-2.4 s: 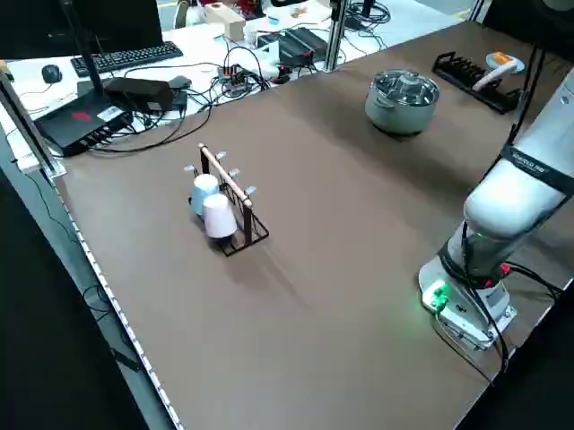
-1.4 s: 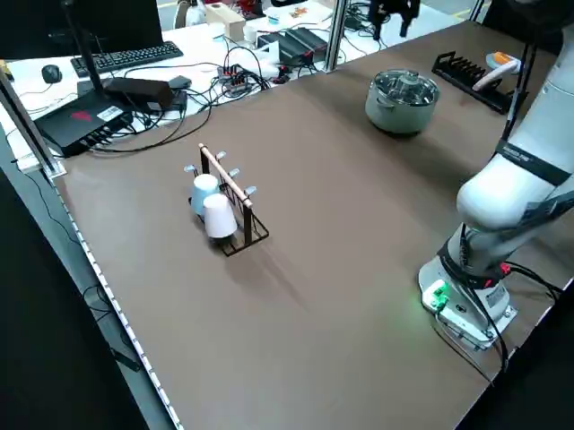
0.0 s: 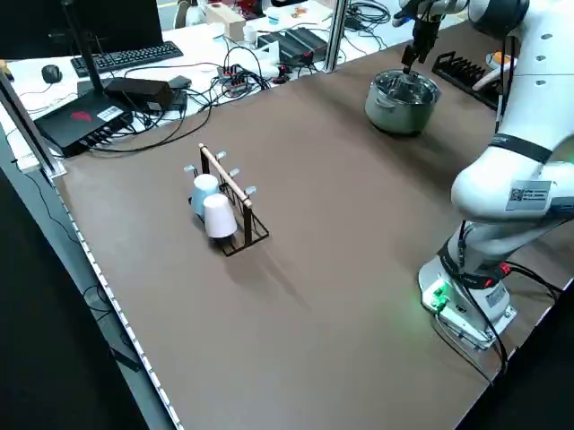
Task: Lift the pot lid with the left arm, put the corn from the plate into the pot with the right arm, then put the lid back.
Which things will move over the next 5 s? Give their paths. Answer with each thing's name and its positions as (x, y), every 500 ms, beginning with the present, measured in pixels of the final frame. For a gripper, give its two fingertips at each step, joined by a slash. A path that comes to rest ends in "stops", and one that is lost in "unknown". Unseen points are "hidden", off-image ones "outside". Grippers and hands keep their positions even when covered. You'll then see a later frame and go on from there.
glass pot lid: (405, 86) (405, 86) (405, 86) (405, 86) (405, 86) (399, 73) (393, 60) (383, 53) (358, 71) (347, 87) (346, 97)
left gripper: (405, 73)/(419, 64) (405, 76)/(417, 66) (405, 77)/(416, 69) (406, 79)/(415, 72) (407, 82)/(413, 76) (401, 67)/(407, 62) (394, 53)/(401, 48) (383, 44)/(390, 40) (354, 59)/(365, 56) (341, 76)/(353, 73) (339, 87)/(352, 84)
right gripper: outside outside outside outside outside outside outside outside (500, 52)/(515, 45) (500, 57)/(512, 51) (498, 61)/(508, 55)

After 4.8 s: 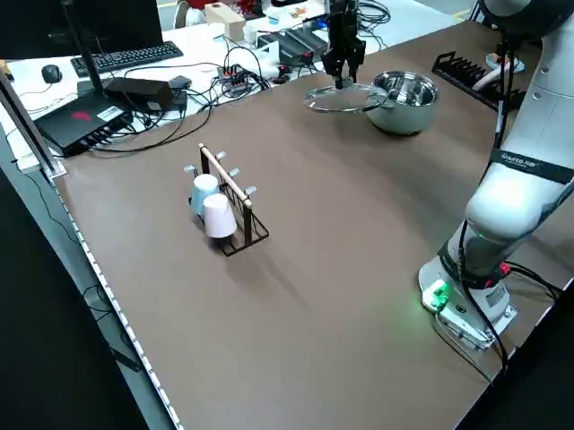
glass pot lid: (346, 97) (346, 97) (346, 98) (345, 98) (345, 96) (344, 95) (345, 95) (346, 94) (358, 86) (375, 74) (392, 63)
orange-yellow corn cob: (502, 60) (501, 55) (494, 41) (478, 16) (451, 40) (425, 63) (416, 79) (407, 94) (404, 99) stops
left gripper: (339, 87)/(352, 83) (339, 87)/(352, 84) (339, 88)/(352, 84) (339, 88)/(352, 84) (339, 87)/(352, 83) (339, 86)/(352, 82) (339, 86)/(352, 81) (340, 85)/(352, 81) (353, 78)/(364, 73) (374, 67)/(382, 63) (394, 56)/(400, 52)
right gripper: (499, 63)/(509, 56) (498, 58)/(507, 52) (491, 44)/(499, 38) (476, 19)/(483, 13) (450, 43)/(457, 36) (425, 66)/(431, 59) (416, 81)/(423, 75) (407, 96)/(415, 91) outside outside outside

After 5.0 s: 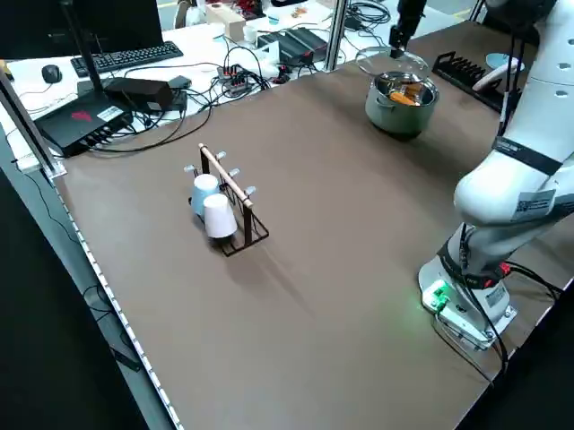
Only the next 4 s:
glass pot lid: (392, 63) (404, 75) (406, 80) (407, 85) stops
left gripper: (394, 56)/(400, 52) (405, 69)/(412, 64) (408, 74)/(415, 69) (411, 79)/(417, 74) (409, 76)/(417, 68) (406, 71)/(418, 61) (391, 54)/(408, 44) (365, 25)/(389, 20) (339, 11)/(366, 9)

